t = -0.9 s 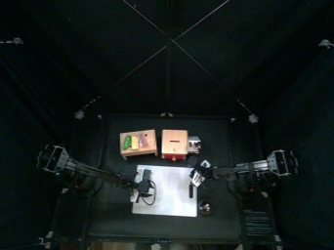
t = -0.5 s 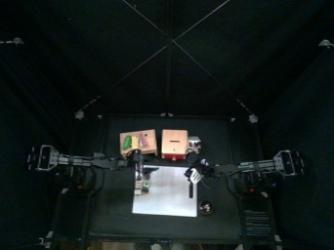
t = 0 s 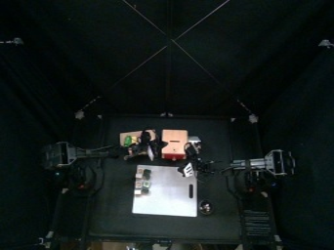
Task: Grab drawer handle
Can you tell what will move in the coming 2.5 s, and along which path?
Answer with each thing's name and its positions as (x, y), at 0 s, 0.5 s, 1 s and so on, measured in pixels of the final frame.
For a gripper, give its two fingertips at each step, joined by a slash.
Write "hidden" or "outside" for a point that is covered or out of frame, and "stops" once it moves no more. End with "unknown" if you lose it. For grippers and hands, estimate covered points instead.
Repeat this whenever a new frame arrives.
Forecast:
robot's left gripper: (166, 142)/(167, 146) (171, 135)/(173, 138) stops
robot's right gripper: (177, 170)/(181, 167) (172, 165)/(177, 162) (169, 163)/(176, 159) (169, 162)/(178, 158) (168, 162)/(178, 160) (167, 164)/(178, 163)

